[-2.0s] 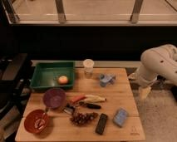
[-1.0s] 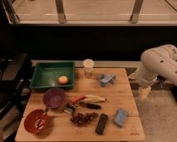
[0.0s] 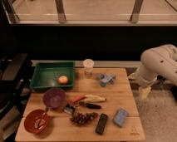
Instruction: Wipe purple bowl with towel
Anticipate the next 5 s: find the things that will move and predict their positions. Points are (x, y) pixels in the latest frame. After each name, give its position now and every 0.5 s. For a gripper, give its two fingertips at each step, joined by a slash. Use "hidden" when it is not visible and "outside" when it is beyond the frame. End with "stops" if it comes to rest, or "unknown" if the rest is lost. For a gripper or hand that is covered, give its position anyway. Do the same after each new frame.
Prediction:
light blue-grey towel: (108, 79) (108, 79) (108, 79) (108, 79) (108, 79) (108, 79) (108, 79) (108, 78) (107, 76) (106, 74) (99, 73)
small blue cup: (103, 81) (103, 81) (103, 81) (103, 81) (103, 81) (103, 81) (103, 81) (100, 81) (92, 82) (83, 83) (79, 83)
robot's right gripper: (142, 99)/(130, 80) (139, 94)/(128, 75) (124, 86)/(116, 68) (119, 85)/(110, 68) (117, 85)/(110, 68) (114, 85)/(108, 69) (112, 85)/(107, 72) (110, 81)/(108, 78) (109, 77)/(109, 76) (109, 72)/(109, 71) (98, 70)/(98, 69)

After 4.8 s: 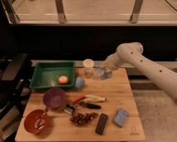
light blue-grey towel: (103, 73) (94, 73) (89, 75) (74, 79) (62, 82) (54, 86) (52, 93) (51, 99) (54, 98) (58, 96) (54, 95)
small blue cup: (79, 83) (80, 83) (83, 83) (91, 82) (100, 84) (110, 87) (117, 97) (119, 103) (120, 104) (120, 103) hidden
robot's right gripper: (104, 70)/(104, 69) (94, 71)/(93, 70) (92, 71)/(92, 70) (76, 75)/(76, 74) (57, 80)/(56, 79) (57, 81)/(56, 80) (54, 87)/(53, 87) (53, 95)/(52, 94) (59, 100)/(58, 99) (64, 92)/(63, 91) (53, 89)/(52, 88)

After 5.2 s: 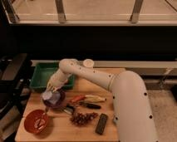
light blue-grey towel: (51, 97) (54, 102) (63, 95) (59, 90) (51, 95) (56, 98) (64, 96) (58, 96) (52, 97) (53, 95) (51, 94)
purple bowl: (54, 98) (54, 98) (54, 98) (54, 98) (54, 98) (54, 98) (54, 98) (49, 99) (41, 99) stops
robot's right gripper: (51, 91)/(50, 91) (56, 100)/(56, 99) (70, 94)/(69, 93) (65, 90)/(65, 90) (55, 96)/(54, 95) (63, 100)/(62, 99) (71, 96)/(71, 96) (62, 95)/(61, 94) (55, 98)/(55, 98) (63, 94)/(62, 93) (58, 90)/(57, 89)

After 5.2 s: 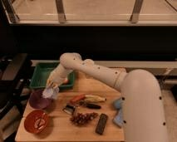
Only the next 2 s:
light blue-grey towel: (51, 93) (30, 93) (32, 100) (42, 99) (47, 98)
robot's right gripper: (50, 88)/(49, 88) (34, 88)/(33, 87) (35, 96)/(34, 95) (49, 96)/(48, 95) (47, 93)/(46, 92)

